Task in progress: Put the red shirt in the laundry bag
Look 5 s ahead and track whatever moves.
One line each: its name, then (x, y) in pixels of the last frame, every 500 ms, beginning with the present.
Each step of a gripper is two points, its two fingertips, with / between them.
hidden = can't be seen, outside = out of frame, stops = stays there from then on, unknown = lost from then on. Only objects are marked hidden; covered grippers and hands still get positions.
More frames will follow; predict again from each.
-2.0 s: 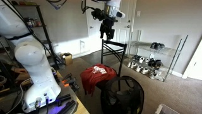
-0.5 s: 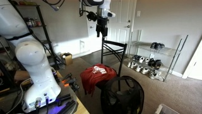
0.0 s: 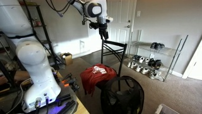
gripper: (106, 43)/(102, 40) (109, 48)/(105, 44) (109, 48)/(105, 45) (107, 49)/(103, 45) (100, 54)/(97, 50) (102, 57)/(98, 53) (105, 57)/(101, 54) (106, 61)/(102, 58) (105, 64)/(101, 60) (105, 64)/(101, 60) (104, 67)/(101, 63)

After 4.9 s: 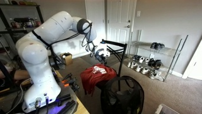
red shirt: (97, 76) (97, 76) (97, 76) (97, 76) (97, 76) (96, 76) (96, 76) (96, 76) (98, 75) (99, 74) (101, 73)
gripper: (105, 65)/(101, 62) (105, 71)/(102, 68) (105, 75)/(102, 72) (104, 76)/(102, 73) (104, 74)/(103, 73) (103, 72)/(103, 72) (104, 67)/(104, 67) (104, 64)/(104, 64) (113, 54)/(113, 54) (108, 56)/(108, 56) (102, 60)/(102, 60)

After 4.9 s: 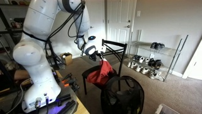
red shirt: (101, 73) (102, 73) (102, 73) (103, 74) (103, 73) (106, 69) (121, 55) (114, 53) (115, 56) (119, 60) (119, 58)
gripper: (102, 60)/(102, 60) (105, 55)/(105, 55) (107, 53)/(107, 53) (105, 58)/(105, 58) (104, 57)/(104, 57) (109, 52)/(109, 52) (118, 35)/(118, 35) (116, 28)/(116, 27) (118, 32)/(118, 32) (119, 33)/(119, 33) (121, 33)/(121, 33)

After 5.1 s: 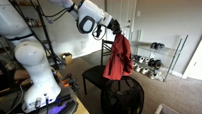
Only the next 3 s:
red shirt: (119, 58) (124, 56) (127, 57) (130, 61) (128, 63) (121, 65) (116, 77)
gripper: (122, 32)/(122, 32) (127, 30)/(127, 29) (131, 31)/(131, 31) (134, 33)/(134, 31) (133, 36)/(133, 29) (122, 39)/(122, 31) (128, 44)/(129, 36)

